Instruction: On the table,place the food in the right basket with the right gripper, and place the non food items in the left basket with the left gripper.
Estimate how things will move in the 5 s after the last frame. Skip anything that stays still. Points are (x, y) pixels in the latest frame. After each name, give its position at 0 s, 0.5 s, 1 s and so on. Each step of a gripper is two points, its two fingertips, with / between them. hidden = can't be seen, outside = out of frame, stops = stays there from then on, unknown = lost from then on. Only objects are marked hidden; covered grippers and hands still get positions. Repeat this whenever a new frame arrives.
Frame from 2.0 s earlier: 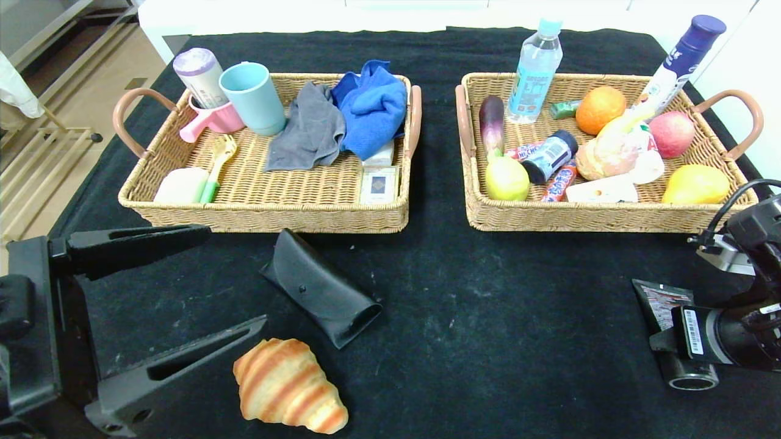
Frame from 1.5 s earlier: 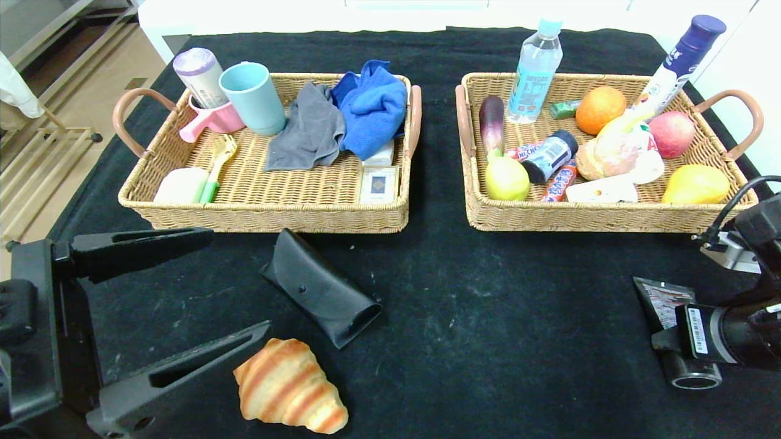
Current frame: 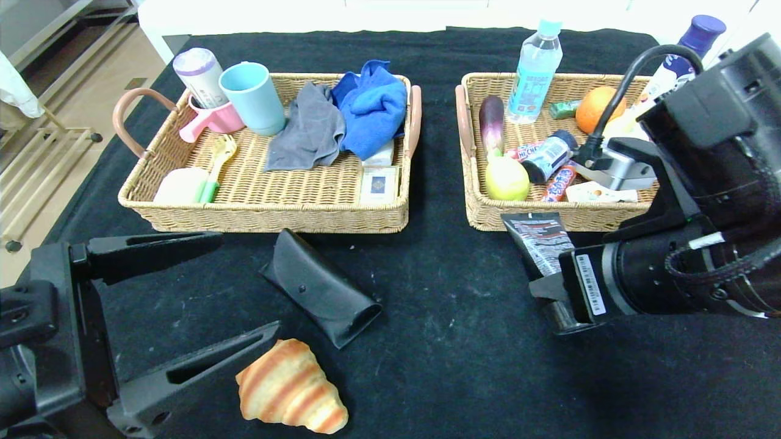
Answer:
black cosmetic tube: (553, 271) (492, 264) (463, 270) (452, 276) (441, 282) stops
robot's left gripper: (220, 241)/(269, 331) (218, 240)/(267, 331) (203, 232)/(252, 328) (200, 232)/(250, 328) (201, 233)/(251, 329) (198, 227)/(249, 321) (201, 224)/(255, 308) (202, 226)/(261, 299) (198, 242)/(258, 310) (187, 231)/(252, 293) (179, 282)/(239, 344)
robot's right gripper: (542, 287)/(576, 281) (478, 278)/(511, 271) (436, 277)/(468, 271) (432, 290)/(463, 282) (420, 293)/(473, 281) (428, 292)/(495, 277) (489, 305)/(556, 272) (609, 383)/(633, 312) (650, 430)/(655, 333) outside/(683, 364) outside/(690, 378)

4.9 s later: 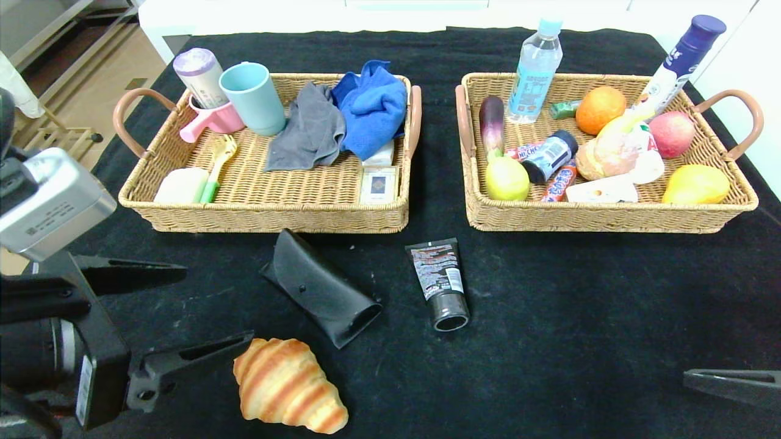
robot's left gripper: (184, 268)/(244, 332) (170, 339)/(243, 354) (169, 402)/(254, 355) (192, 412)/(274, 360) (210, 403)/(288, 353) (219, 397)/(298, 351) (224, 398)/(303, 354) (228, 404)/(308, 362) (228, 405)/(308, 364) (238, 401)/(307, 365) (254, 394)/(289, 376)
robot's right gripper: outside/(689, 378) outside/(692, 376) outside/(690, 379) outside/(686, 385) outside/(688, 387) outside/(699, 383) outside/(701, 386) outside/(698, 392) outside/(695, 399) outside/(692, 404) outside/(691, 405)

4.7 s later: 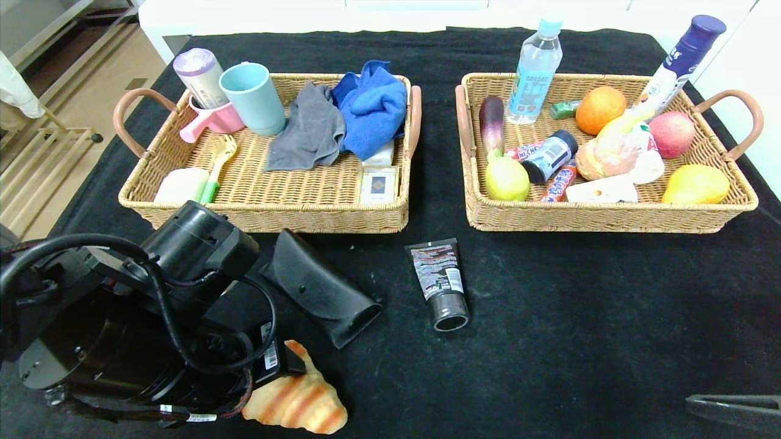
croissant: (289, 387) (287, 387) (285, 388) (292, 381) (337, 343) (387, 309) (454, 315) (498, 335) (529, 349) (537, 351) (539, 351)
robot's left gripper: (248, 397)/(296, 372) (254, 394)/(289, 376) (251, 396)/(287, 378) (247, 397)/(281, 377) (279, 348)/(311, 339) (351, 297)/(386, 300) (420, 297)/(459, 306) (467, 313)/(507, 331) (501, 311)/(539, 330) (511, 316)/(547, 336) (515, 322)/(550, 342)
robot's right gripper: outside/(692, 404) outside/(691, 406) outside/(686, 410) outside/(685, 412) outside/(699, 386) outside/(717, 355) outside/(756, 348) outside outside outside outside

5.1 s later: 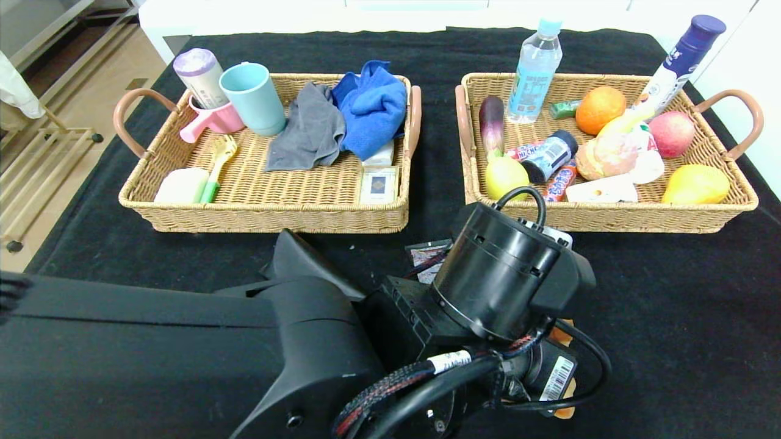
croissant: (539, 351) (541, 348) (543, 341) stops
robot's left gripper: (515, 323)/(550, 342) (504, 314)/(569, 350) (504, 307)/(581, 350) (498, 301)/(577, 347) (484, 267)/(570, 307) (425, 214)/(510, 233) (357, 231)/(437, 229) (306, 255)/(383, 237) (281, 277)/(353, 249) (274, 293)/(344, 256) (276, 303)/(342, 261)

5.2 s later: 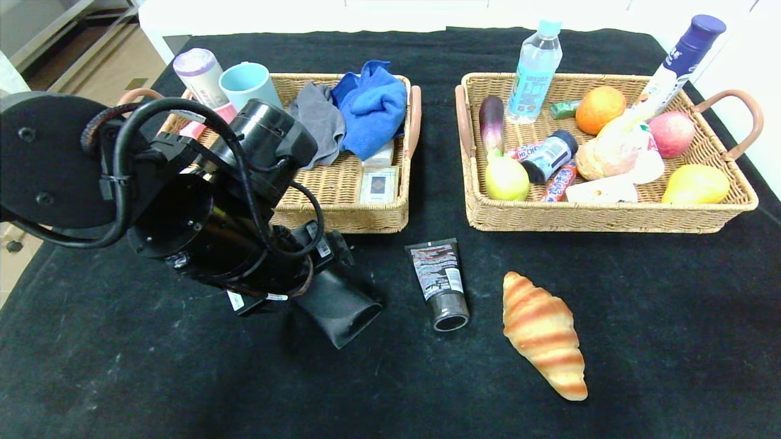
black leather glasses case: (320, 289) (320, 289) (320, 289) (319, 291) (320, 291) (320, 291) (319, 290) (302, 276) (271, 219) (268, 138) (278, 118)
robot's left gripper: (279, 305)/(344, 263) (282, 312)/(347, 271) (285, 317)/(349, 277) (299, 315)/(347, 286) (310, 312)/(340, 293) (310, 312)/(340, 294) (310, 310)/(340, 292) (290, 305)/(324, 286) (260, 253)/(297, 236) (256, 177)/(293, 163) (260, 143)/(296, 133)

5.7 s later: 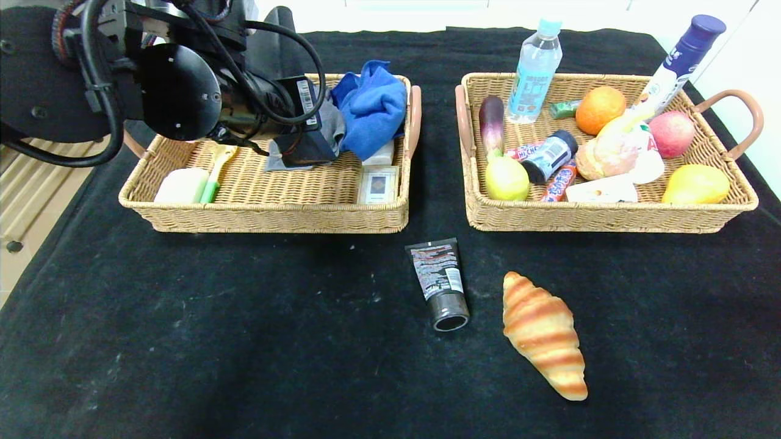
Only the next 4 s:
black leather glasses case: (290, 91) (291, 102) (292, 106) (293, 112) (294, 138) (294, 138) hidden hidden (294, 138)
robot's left gripper: (273, 118)/(305, 112) (274, 127)/(304, 124) (269, 129)/(298, 126) (265, 125)/(302, 122) (261, 124)/(318, 119) (305, 147)/(376, 140) (344, 197)/(426, 188) (381, 253)/(463, 247) (397, 277)/(473, 268)
robot's right gripper: outside outside (773, 372)/outside (767, 372)/outside (768, 374)/outside (766, 377)/outside (759, 385)/(777, 310) (754, 387)/(774, 312) (753, 390)/(772, 314)

